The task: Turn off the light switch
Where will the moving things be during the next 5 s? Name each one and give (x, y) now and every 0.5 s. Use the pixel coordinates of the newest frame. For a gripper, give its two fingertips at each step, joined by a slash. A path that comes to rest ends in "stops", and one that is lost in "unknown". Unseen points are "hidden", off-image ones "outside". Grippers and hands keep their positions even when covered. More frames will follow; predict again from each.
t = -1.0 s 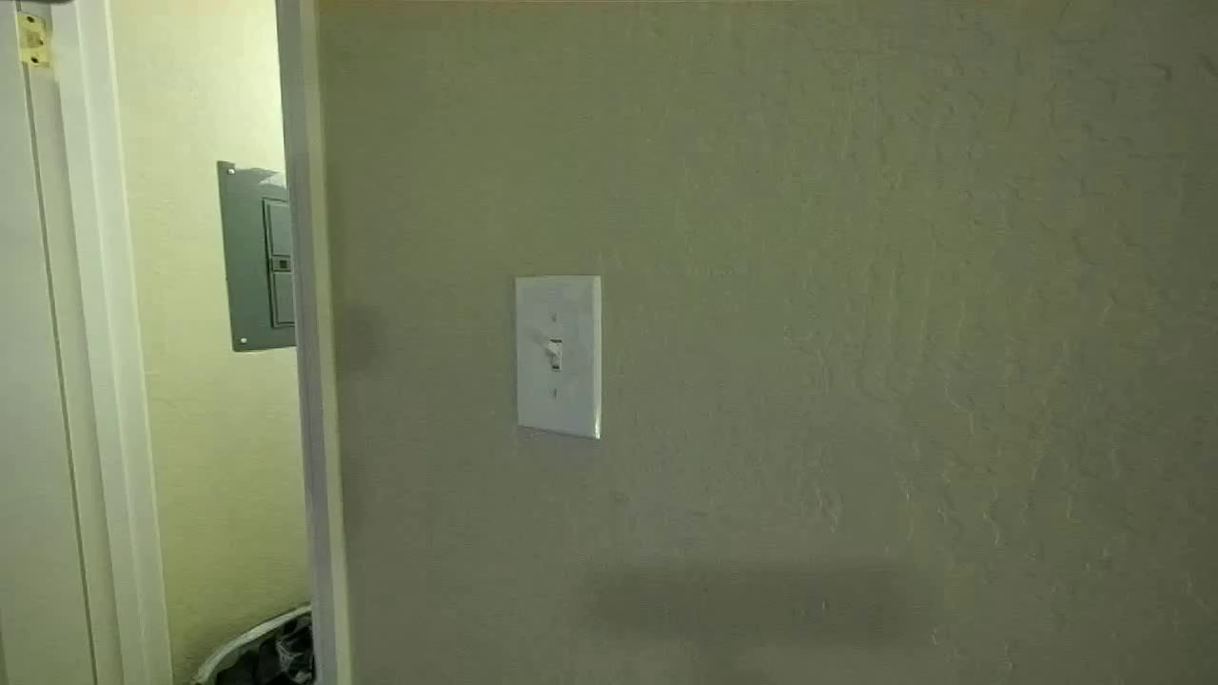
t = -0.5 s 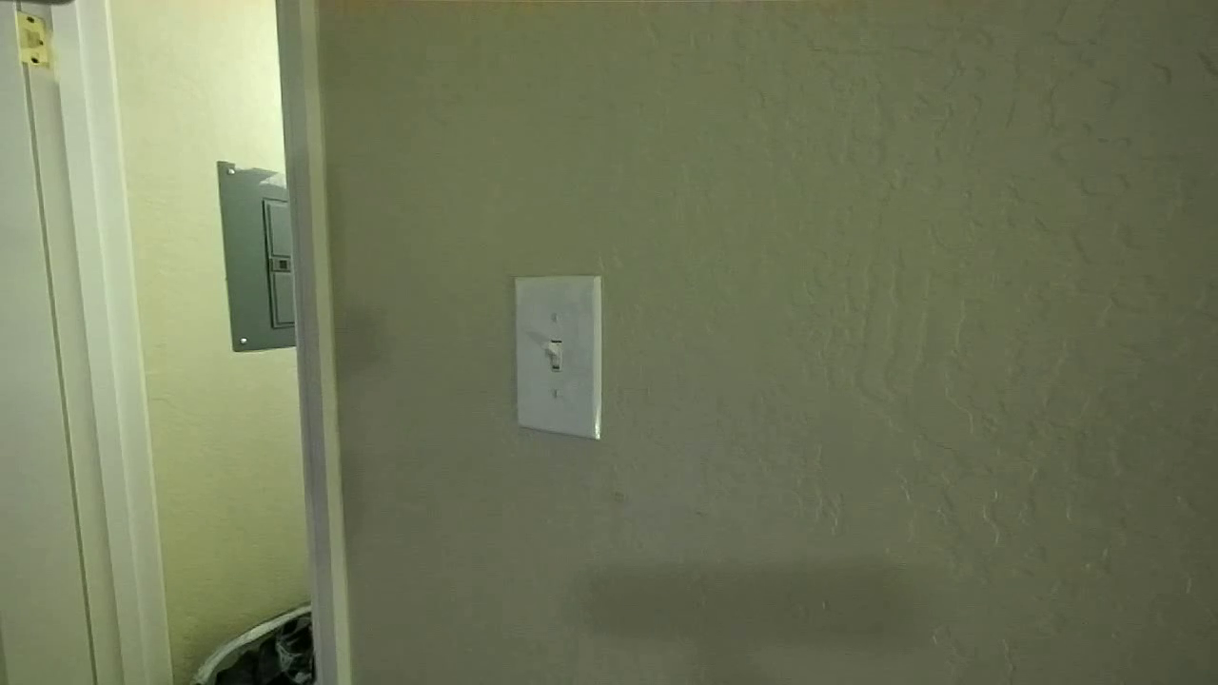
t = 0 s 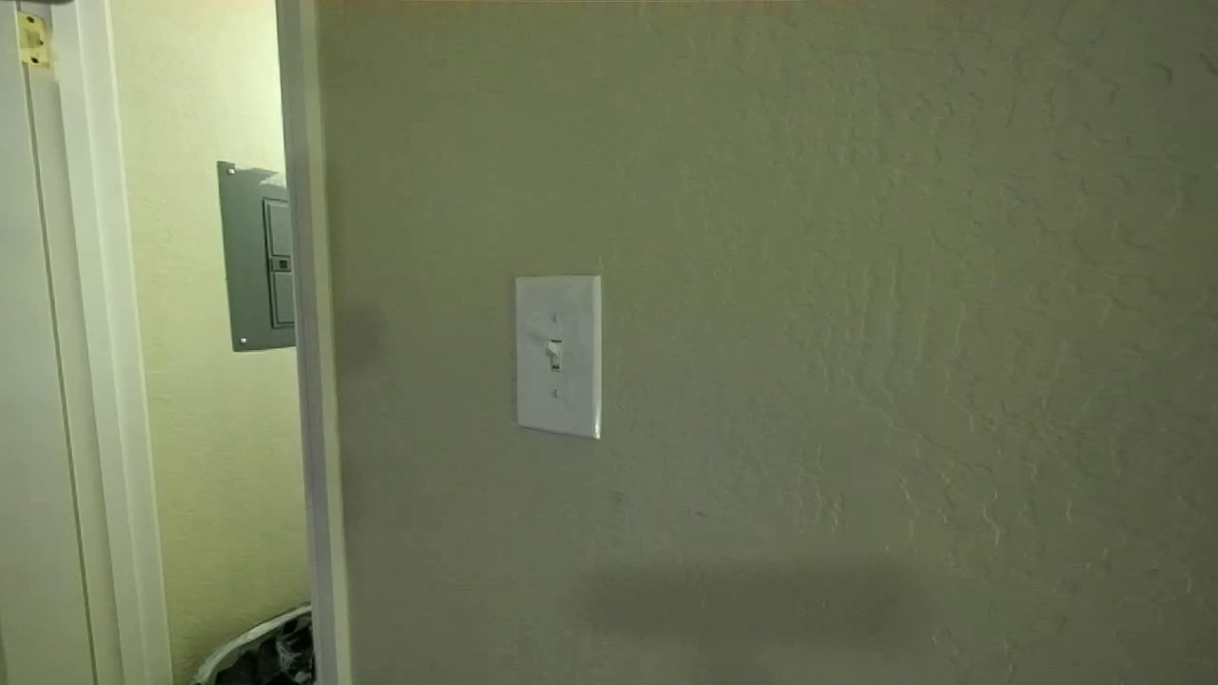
gripper: outside outside (34, 466)/(6, 429) (351, 451)/(274, 429) (376, 448)/(297, 427) (471, 414)/(385, 402) (530, 357)/(475, 355) (545, 339)/(536, 338) (557, 343)/(552, 342) (550, 367)/(546, 366) (480, 398)/(476, 397)

